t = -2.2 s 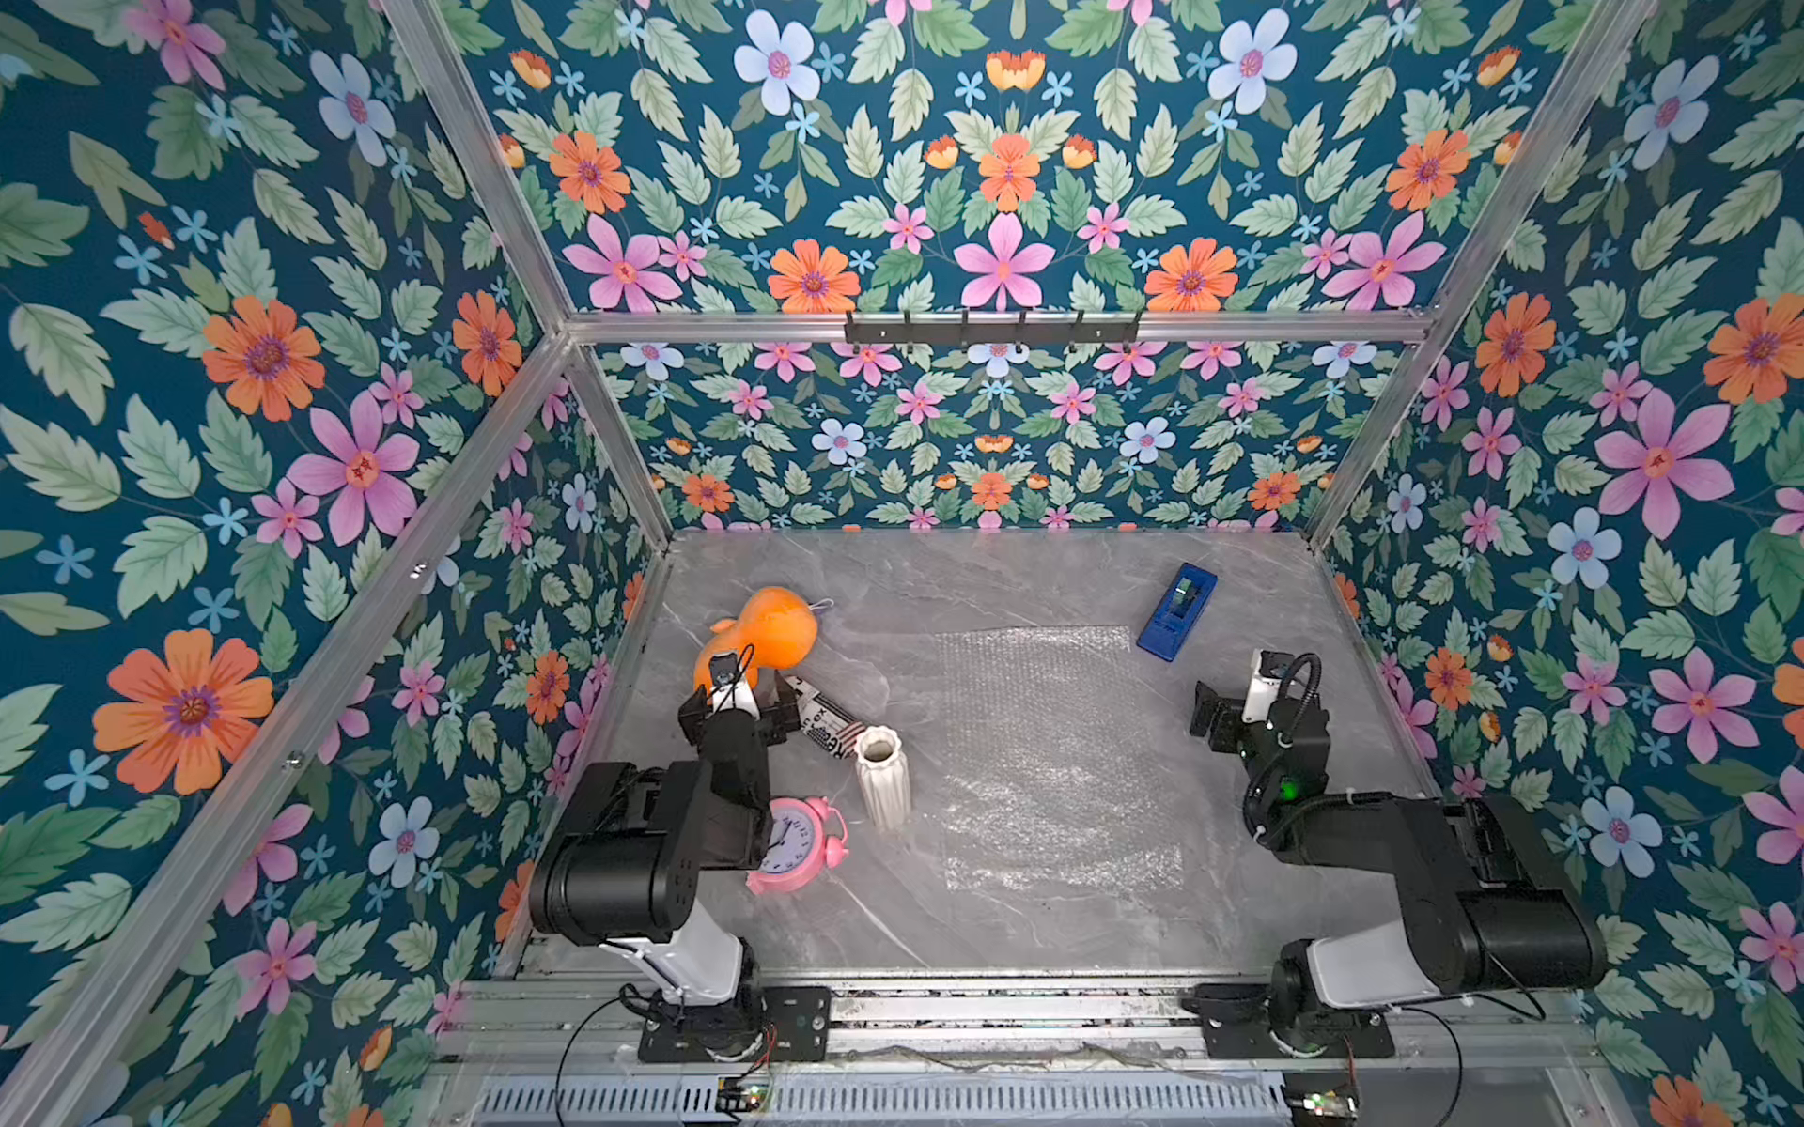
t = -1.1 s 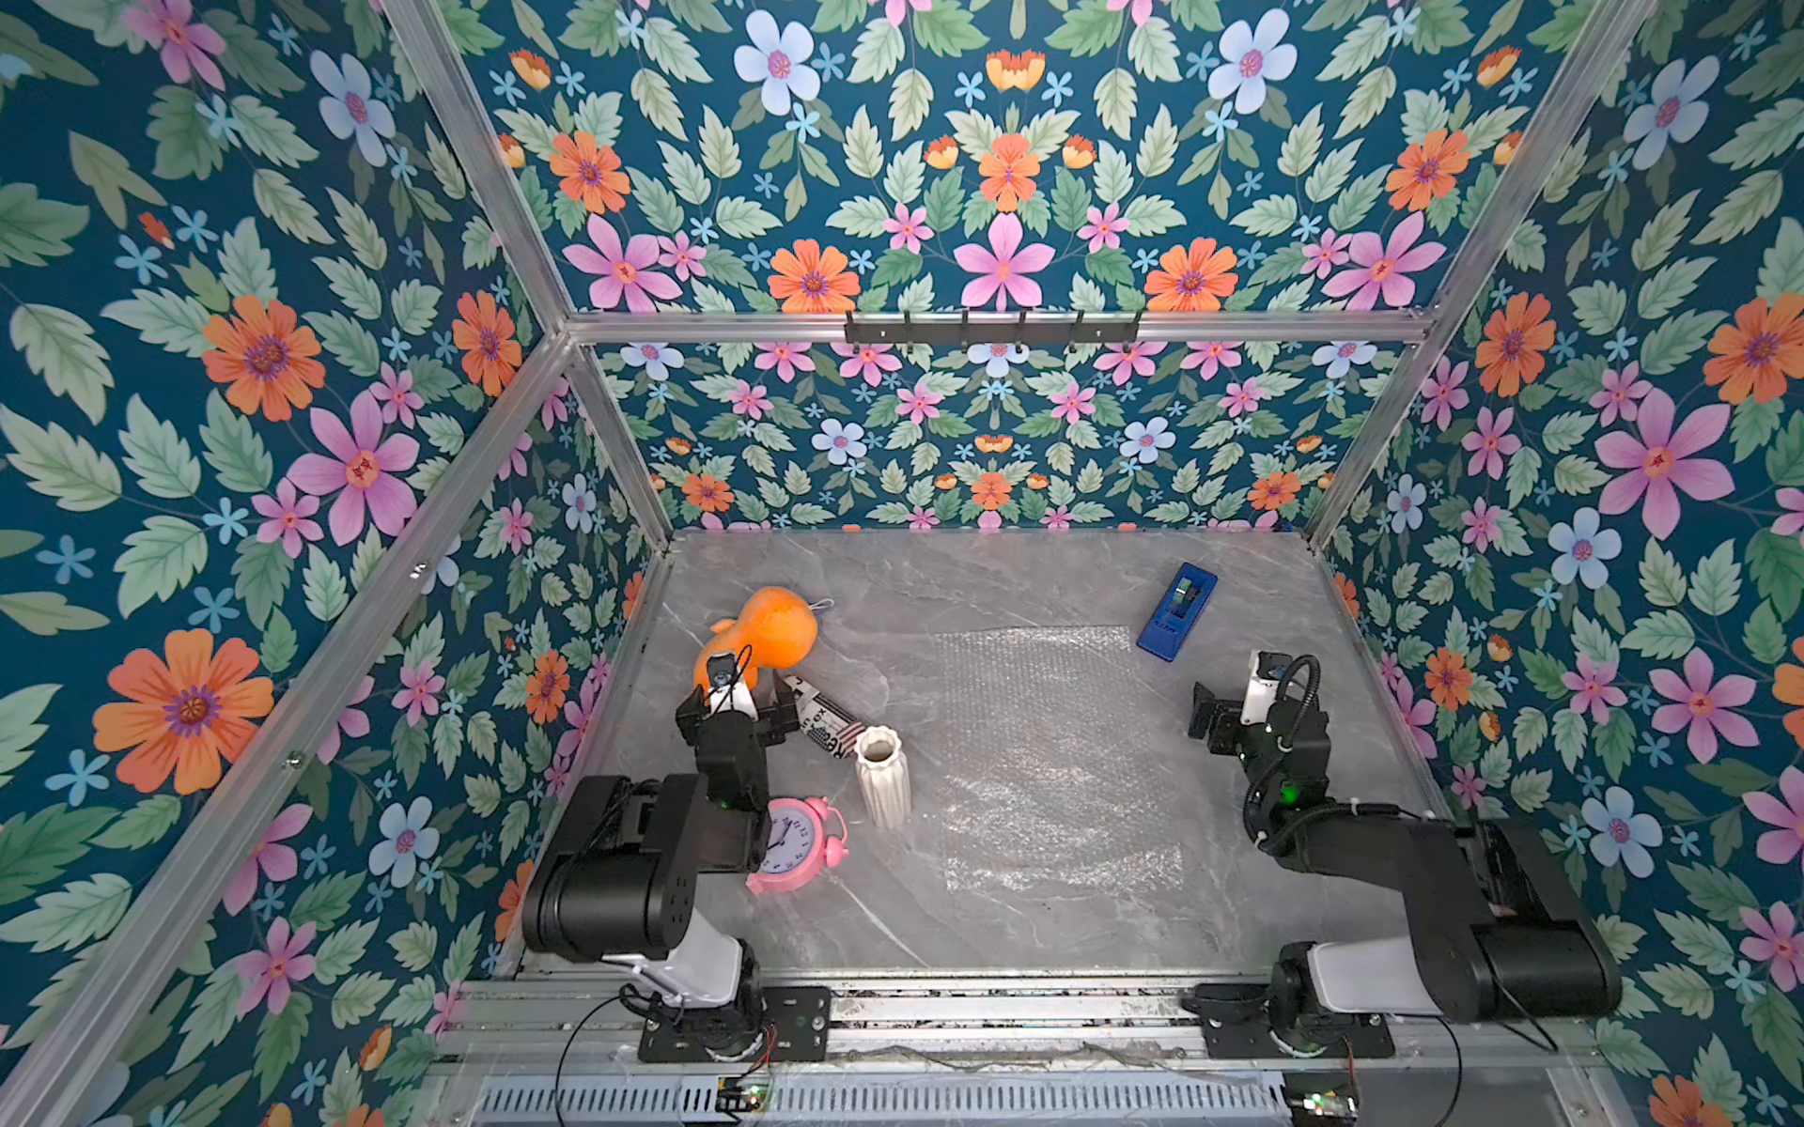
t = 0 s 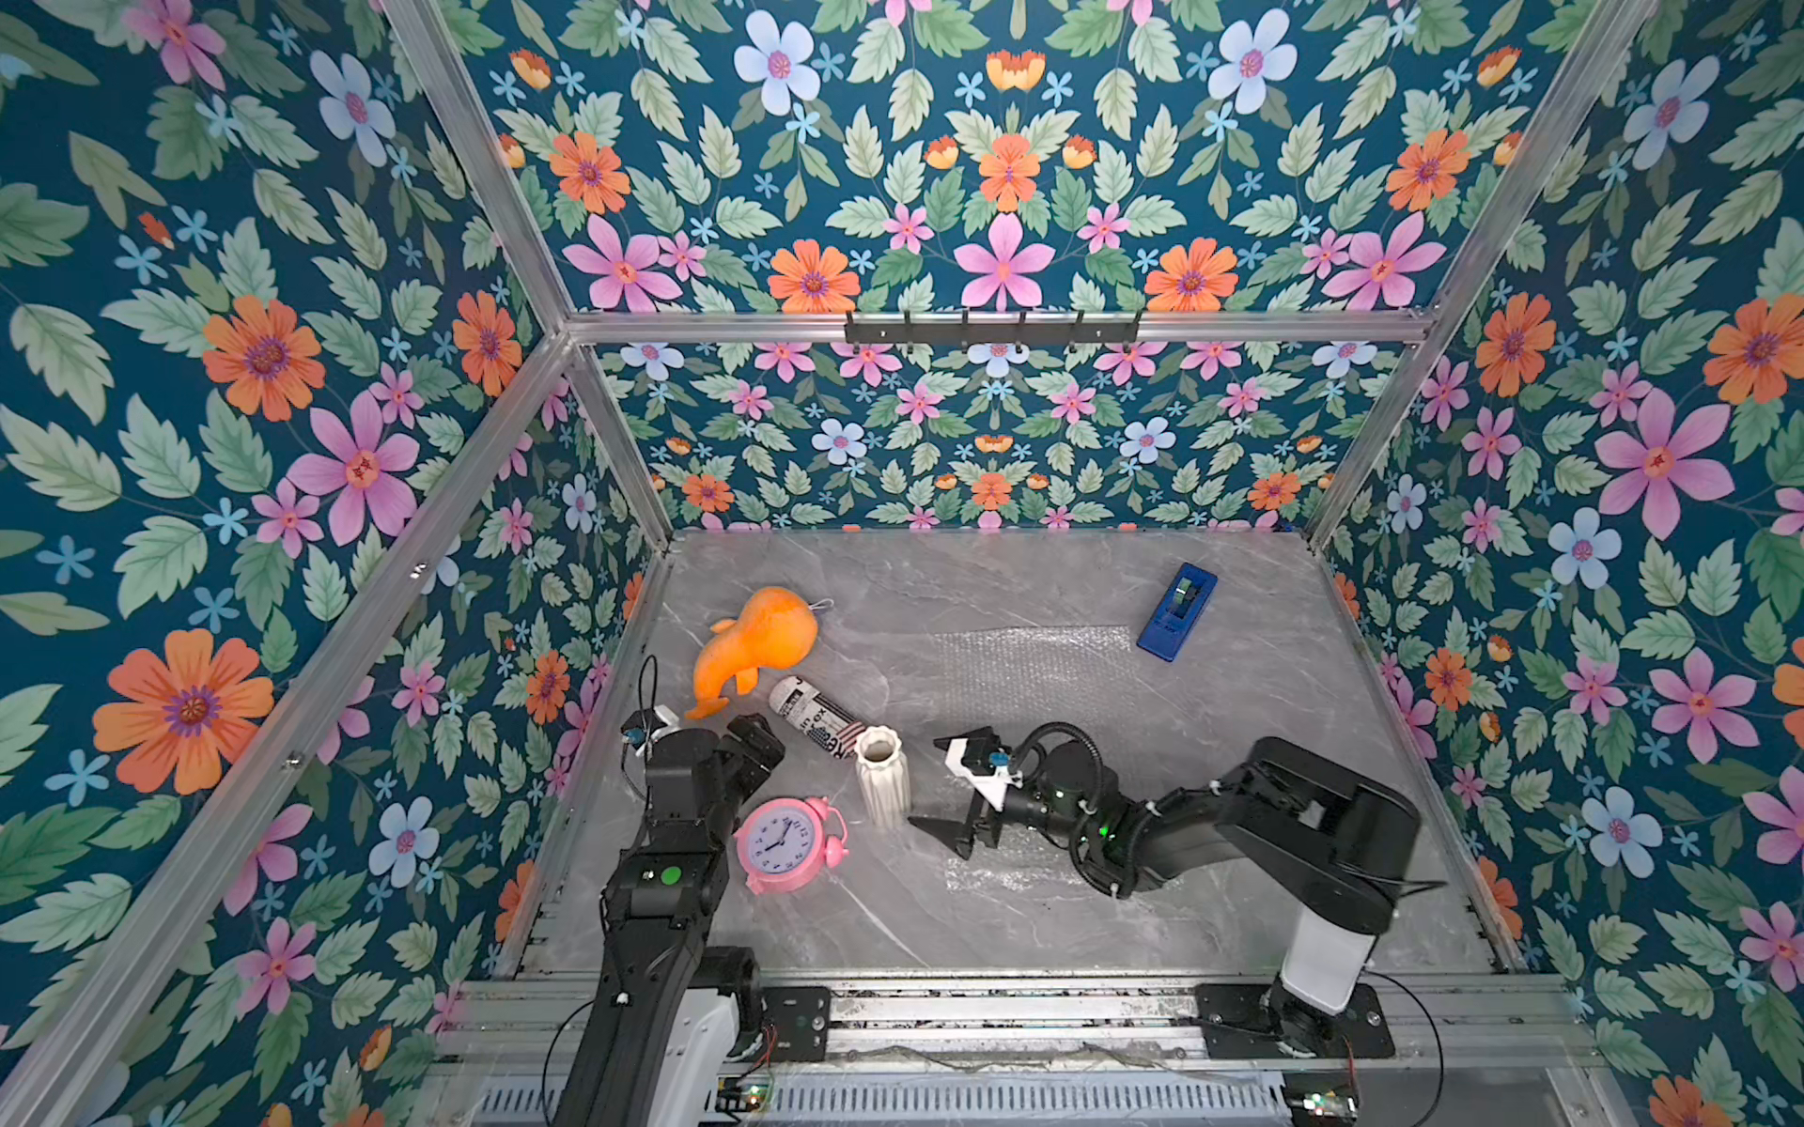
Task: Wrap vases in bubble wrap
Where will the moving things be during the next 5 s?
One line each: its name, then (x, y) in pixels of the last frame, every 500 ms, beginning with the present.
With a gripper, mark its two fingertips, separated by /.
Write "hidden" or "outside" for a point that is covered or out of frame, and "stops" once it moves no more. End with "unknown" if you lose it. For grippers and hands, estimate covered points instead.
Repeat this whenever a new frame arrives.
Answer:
white ribbed vase: (885, 778) (885, 778) (885, 776) (940, 780) (1061, 798) (1086, 814) (1065, 812) stops
robot's left gripper: (715, 765)/(761, 717) (718, 779)/(764, 731) (725, 778)/(767, 730) (736, 756)/(778, 715) (776, 729)/(821, 701) (782, 736)/(829, 711) (782, 737)/(831, 713) (784, 739)/(833, 715) (785, 739)/(834, 715) (842, 724)/(893, 718) (906, 718)/(954, 744)
robot's right gripper: (912, 814)/(936, 744) (868, 801)/(893, 732) (857, 786)/(873, 740) (863, 764)/(876, 716) (1052, 820)/(1049, 770) (1061, 837)/(1053, 792) (1040, 837)/(1029, 795) (1042, 848)/(1031, 806) (1040, 858)/(1024, 802) (1052, 849)/(1042, 776) (1106, 913)/(1095, 863)

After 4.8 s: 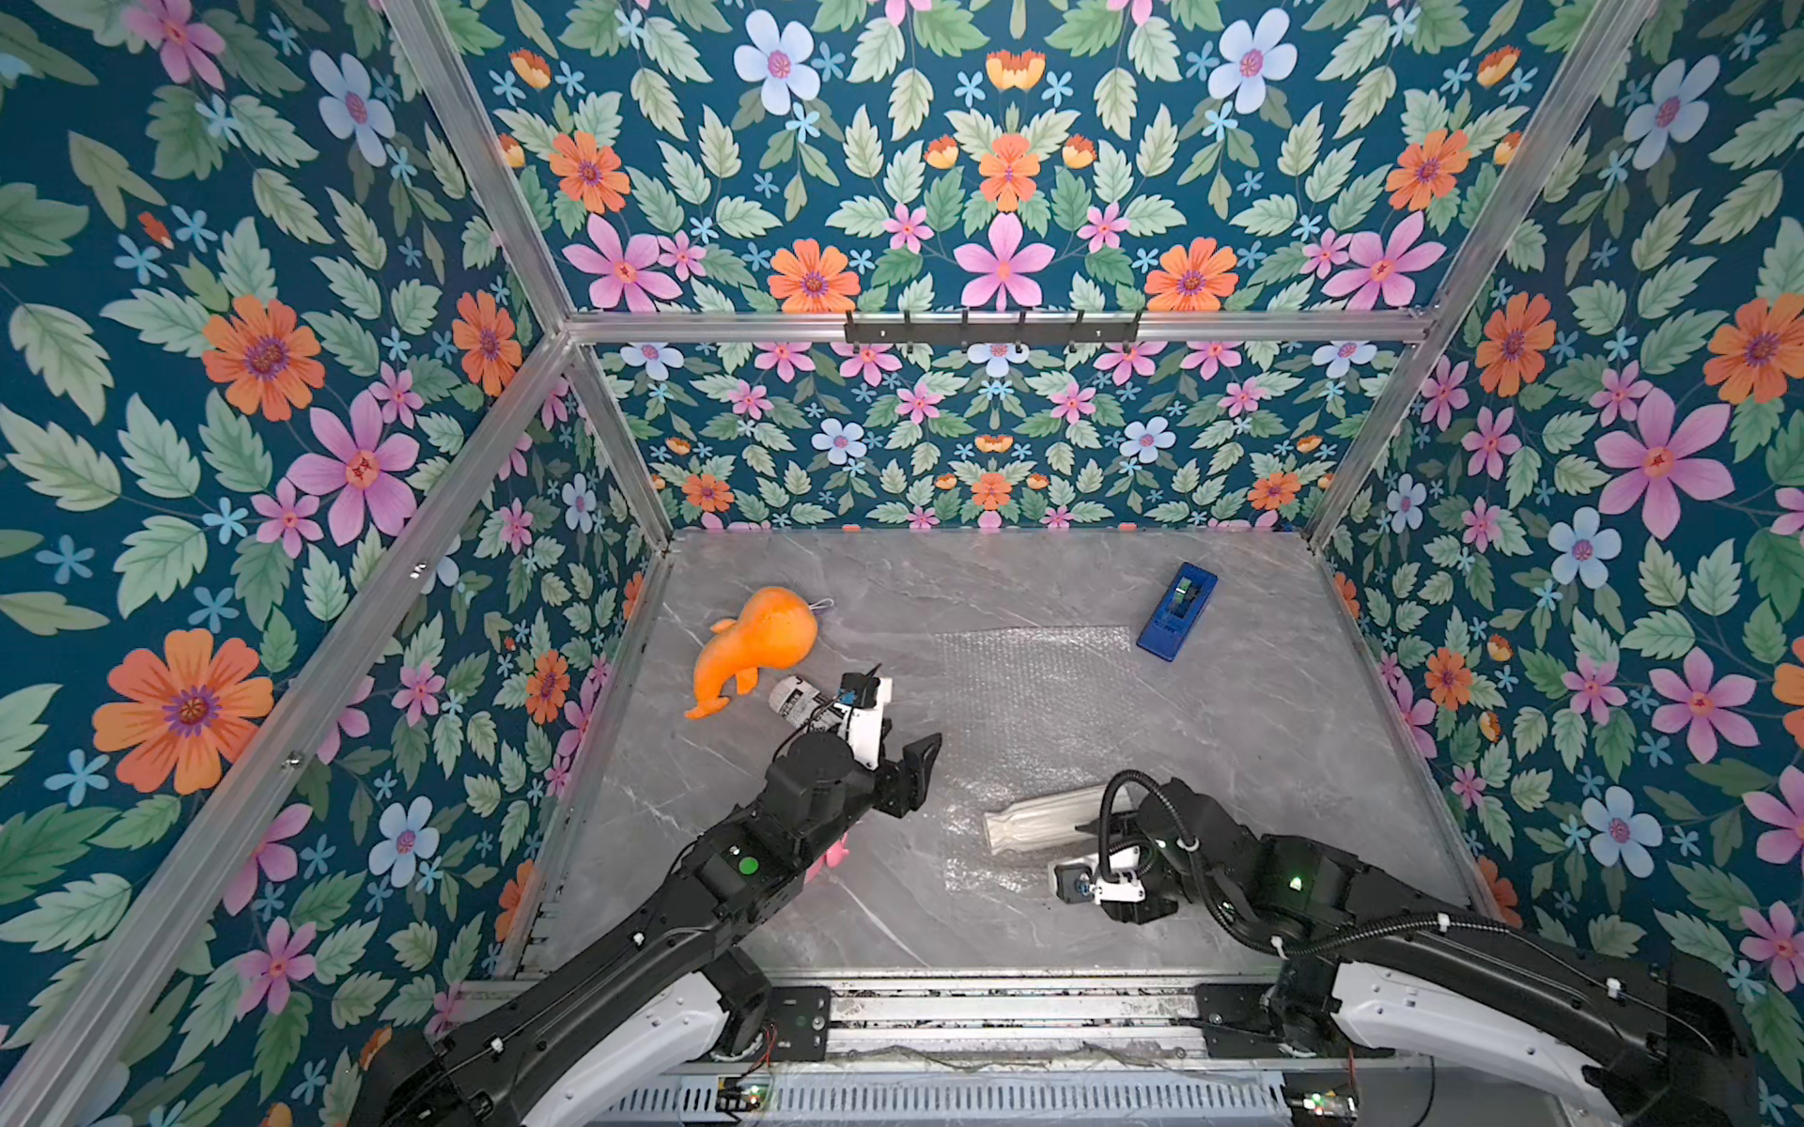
white ribbed vase: (1057, 817) (1057, 817) (1057, 817) (1056, 817) (1054, 817) (1054, 812) (1051, 802) (1049, 795) (1040, 783) (1040, 776) (1045, 768)
clear bubble wrap sheet: (1057, 755) (1057, 755) (1057, 755) (1057, 755) (1057, 751) (1057, 742) (1057, 735) (1055, 731) stops
robot's left gripper: (892, 722)/(939, 737) (896, 717)/(947, 748) (891, 713)/(943, 745) (893, 709)/(944, 742) (903, 713)/(951, 752) (945, 746)/(977, 793) (981, 780)/(1000, 834) (998, 793)/(1010, 847) (1018, 810)/(1020, 864) (1027, 777)/(1027, 834) (1036, 771)/(1030, 827)
robot's right gripper: (1083, 884)/(1077, 832) (1126, 927)/(1111, 875) (1117, 913)/(1105, 869) (1105, 879)/(1104, 879) (1093, 858)/(1093, 857) (1093, 837)/(1093, 836) (1093, 817)/(1093, 816) (1090, 796)/(1090, 795) (1083, 771)/(1084, 769) (1084, 760)/(1084, 759) (1091, 758)/(1092, 757)

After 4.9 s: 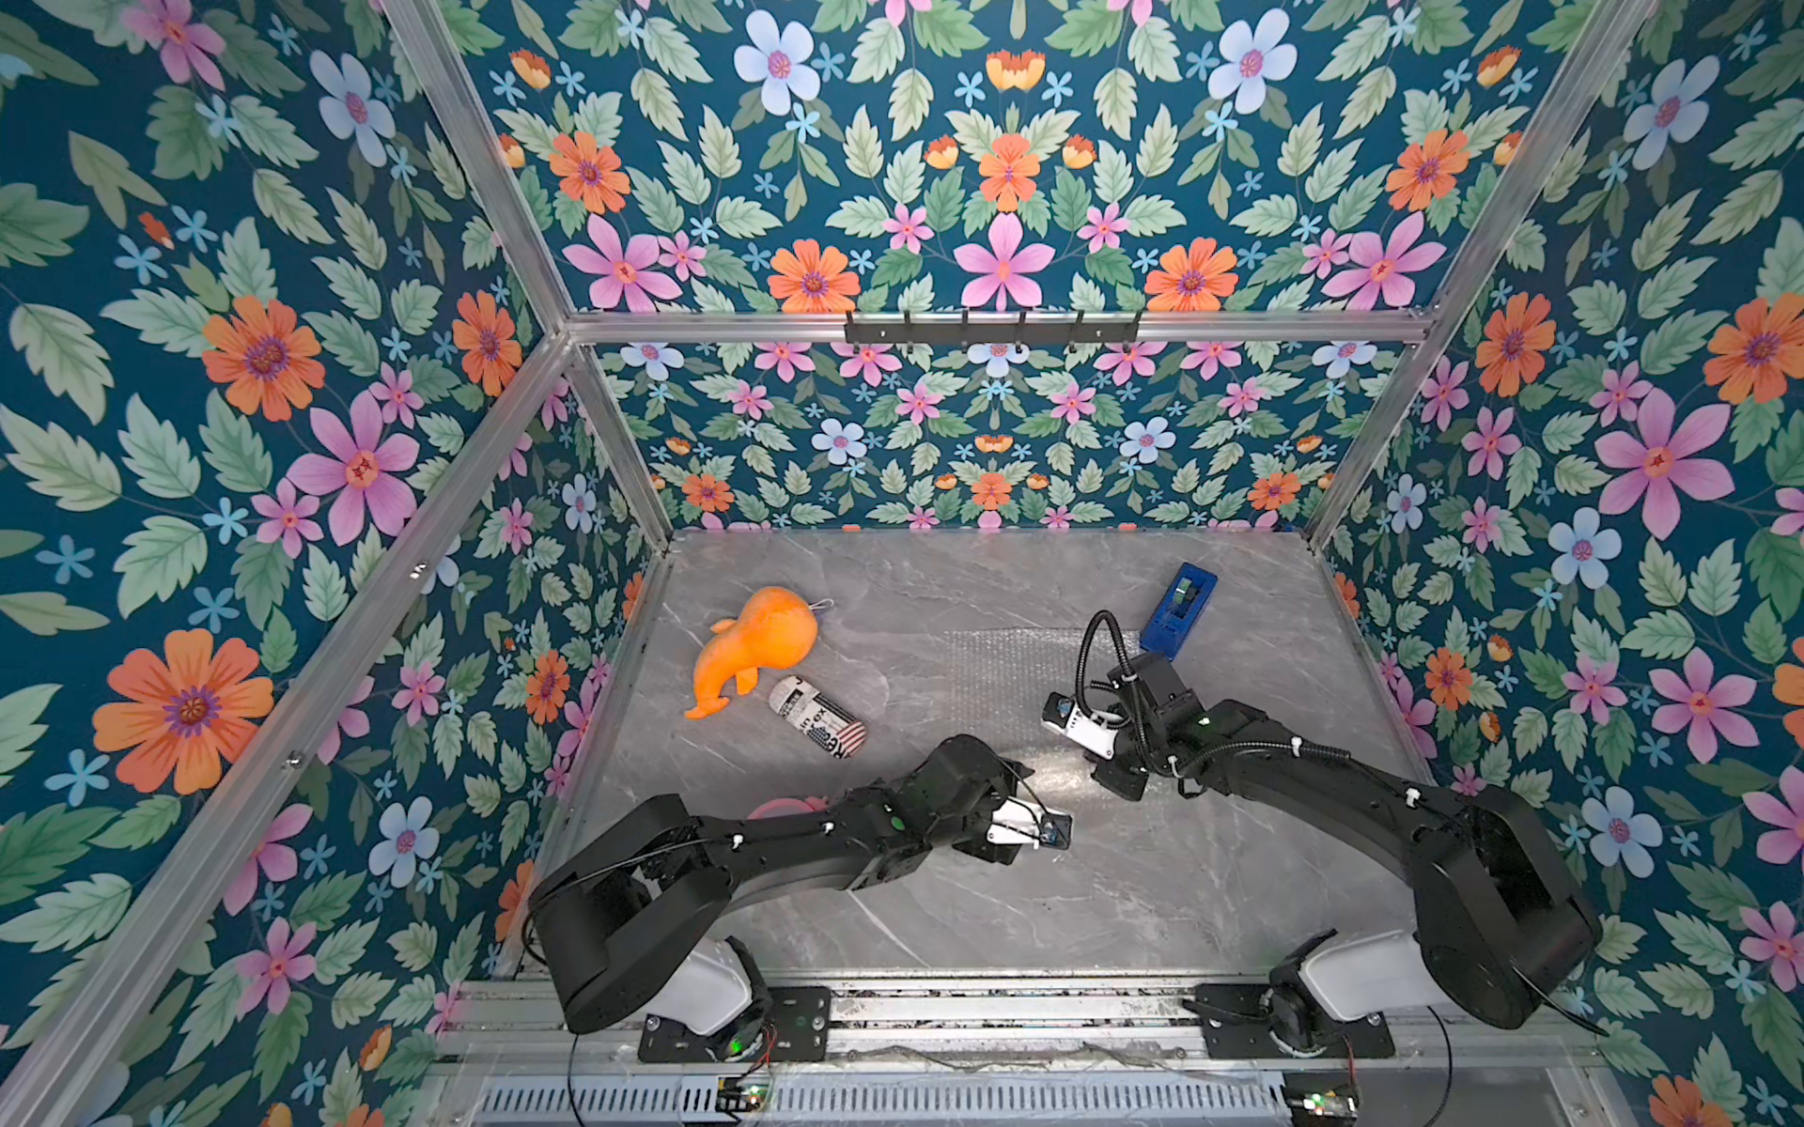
white ribbed vase: (1043, 769) (1054, 764) (1060, 769) (1065, 778) (1065, 786) (1046, 797) (1028, 801) (1018, 806) (1016, 804) (1022, 796) (1035, 785)
clear bubble wrap sheet: (1051, 718) (1054, 718) (1060, 724) (1065, 733) (1065, 741) (1054, 752) (1034, 762) (1023, 766) (1021, 766) (1028, 763) (1041, 757)
robot's left gripper: (1033, 772)/(1028, 828) (1030, 760)/(1024, 815) (1036, 746)/(1029, 807) (1048, 744)/(1036, 795) (1046, 762)/(1035, 806) (1022, 786)/(1023, 832) (1008, 797)/(1018, 836) (1004, 810)/(1018, 844) (1004, 812)/(1018, 844) (1002, 805)/(1018, 837) (977, 748)/(1004, 806)
robot's right gripper: (1091, 759)/(1091, 758) (1091, 750)/(1091, 749) (1098, 757)/(1098, 756) (1106, 769)/(1106, 768) (1097, 773)/(1109, 738) (1121, 727)/(1147, 678) (1112, 835)/(1111, 772) (1078, 849)/(1062, 794) (1058, 832)/(1041, 781) (1049, 810)/(1037, 773) (1054, 815)/(1047, 774)

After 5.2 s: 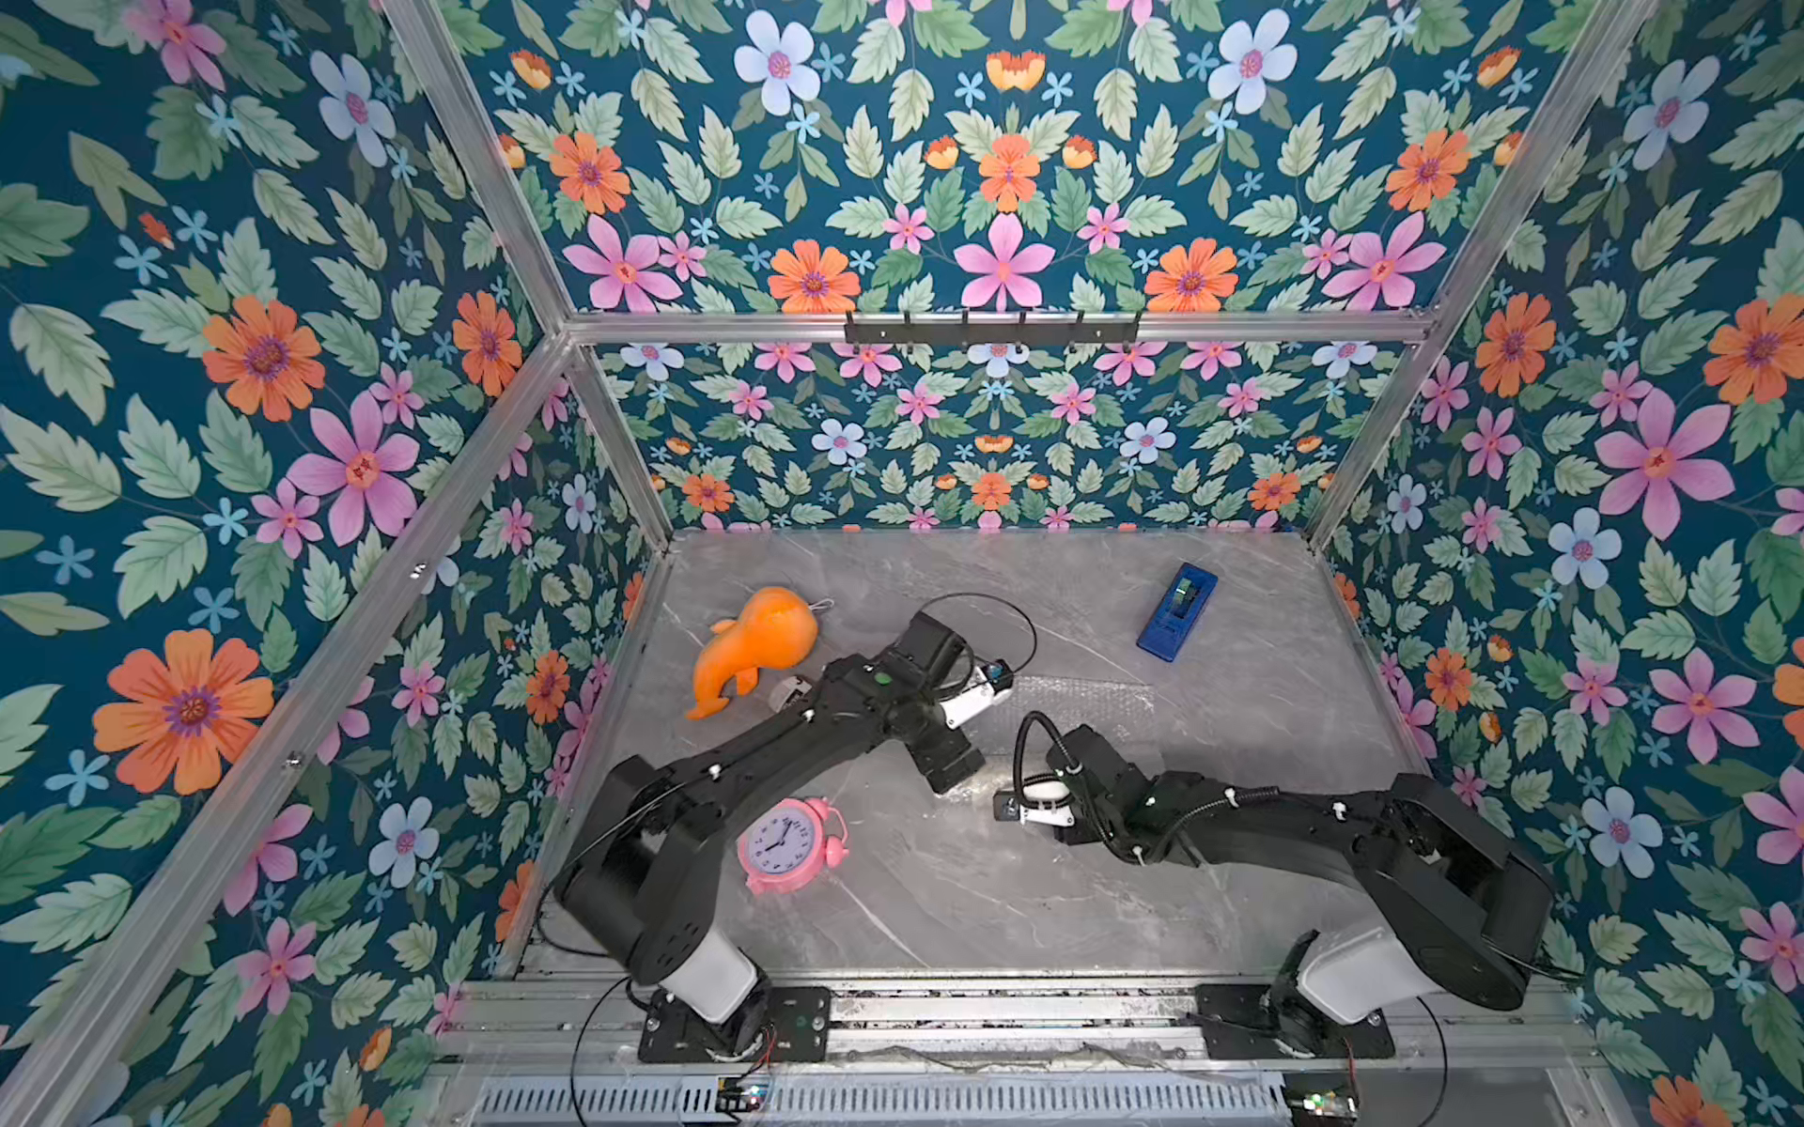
white ribbed vase: (1040, 780) (1050, 785) (1054, 809) stops
clear bubble wrap sheet: (1046, 755) (1061, 762) (1068, 780) (1068, 788) (1069, 793) (1072, 795) (1074, 795) (1071, 798) (1069, 802) stops
robot's left gripper: (942, 711)/(977, 771) (935, 707)/(962, 772) (995, 784)/(995, 857) (1017, 805)/(1011, 875) (1023, 790)/(1019, 852) (1038, 792)/(1033, 830) (1039, 797)/(1037, 842) (1025, 823)/(1036, 863) stops
robot's right gripper: (1061, 810)/(1059, 769) (1076, 818)/(1077, 777) (1067, 834)/(1067, 797) (1060, 839)/(1060, 803) (1061, 839)/(1061, 803) (1070, 845)/(1069, 804) (1095, 768)/(1117, 702) (1128, 733)/(1173, 667) (1114, 871)/(1107, 793) (1086, 870)/(1064, 807) (1067, 849)/(1051, 794)

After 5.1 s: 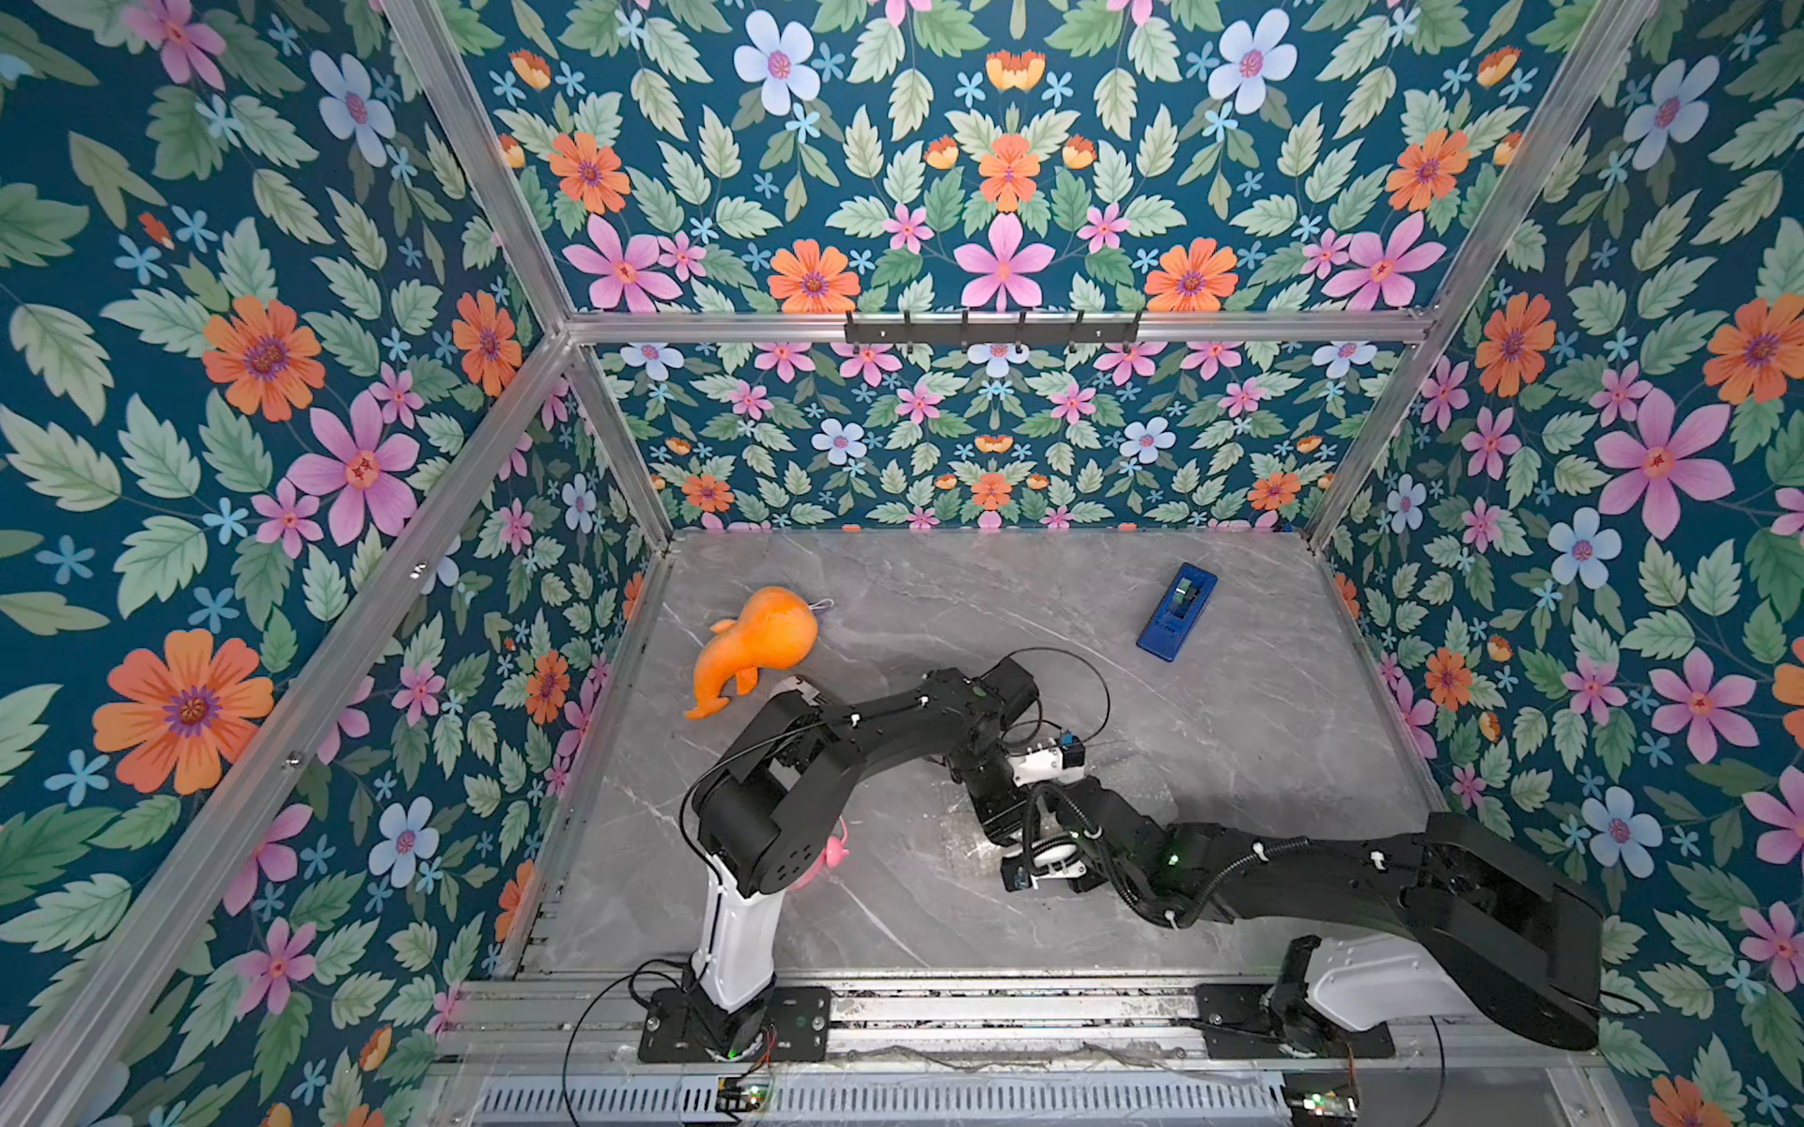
white ribbed vase: (1057, 814) (1055, 812) (1052, 810) (1049, 809) (1051, 825) (1054, 831) (1058, 835) (1063, 835) (1074, 829) (1087, 817) (1097, 806)
clear bubble wrap sheet: (1057, 806) (1055, 806) (1053, 806) (1051, 806) (1054, 820) (1057, 826) (1061, 830) (1066, 833) (1075, 829) (1087, 817) (1097, 806)
robot's left gripper: (1017, 831)/(1030, 862) (996, 798)/(1020, 854) (909, 676)/(955, 735) (924, 708)/(963, 770) (986, 813)/(992, 880) (1014, 825)/(1014, 893) (1017, 808)/(1019, 867) (1028, 814)/(1026, 854) (1029, 815)/(1032, 860) (1036, 811)/(1046, 856) (1054, 813)/(1076, 853)
robot's right gripper: (1064, 844)/(1050, 794) (1060, 847)/(1049, 805) (1060, 849)/(1053, 804) (1058, 851)/(1051, 810) (1057, 850)/(1050, 812) (1062, 863)/(1054, 825) (1065, 867)/(1057, 830) (1072, 872)/(1060, 822) (1087, 785)/(1100, 714) (1187, 701)/(1257, 700) (1211, 796)/(1240, 817)

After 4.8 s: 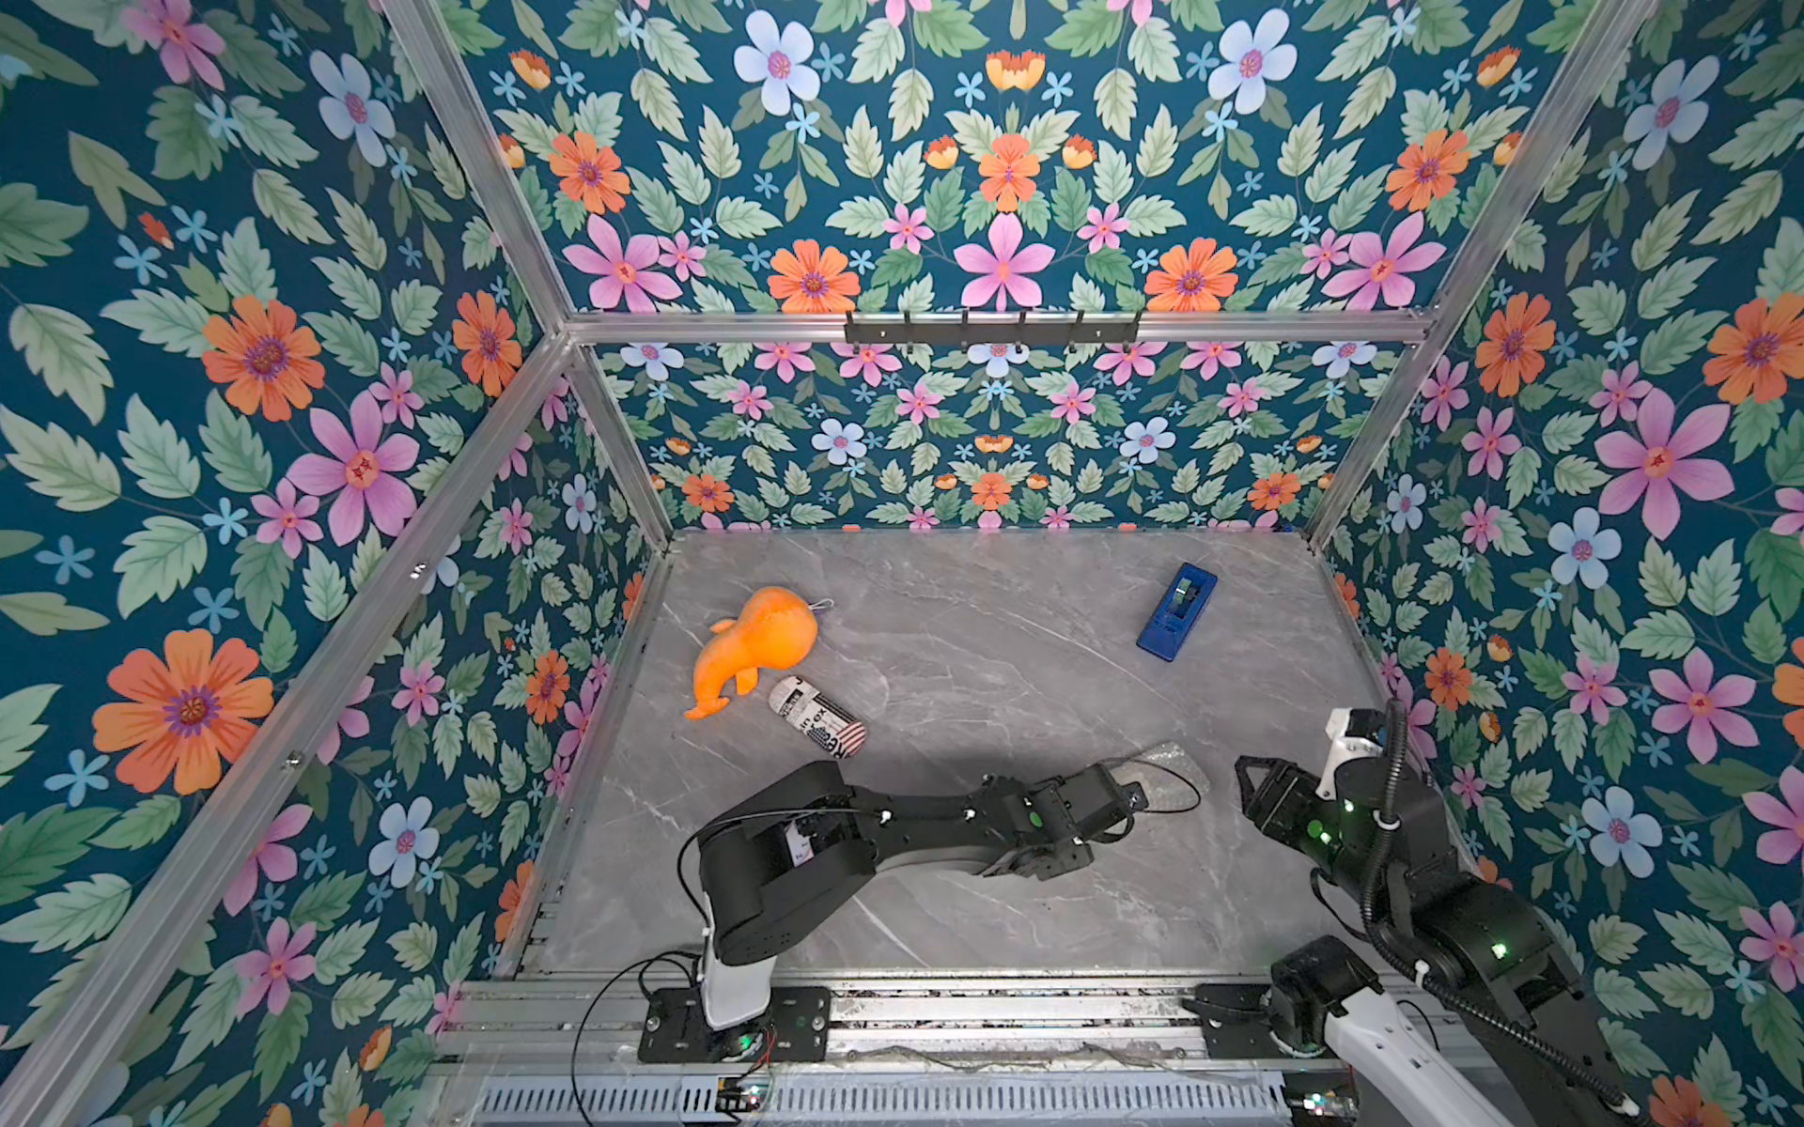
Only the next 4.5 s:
robot's left gripper: (1048, 814)/(1064, 858) (1056, 819)/(1085, 851) (1071, 845)/(1101, 870) (1066, 846)/(1095, 863) (1065, 853)/(1094, 861) (1063, 859)/(1089, 858) (1075, 851)/(1095, 841) (1092, 832)/(1104, 818) (1081, 822)/(1102, 814) (992, 799)/(1047, 814)
robot's right gripper: (1236, 761)/(1273, 780) (1173, 817)/(1197, 841) (1123, 802)/(1147, 830) (1115, 799)/(1141, 831) (1092, 792)/(1122, 824) (1080, 789)/(1110, 823) (1074, 772)/(1100, 810) (1078, 749)/(1094, 775) (1069, 743)/(1090, 766) (1069, 752)/(1104, 773)

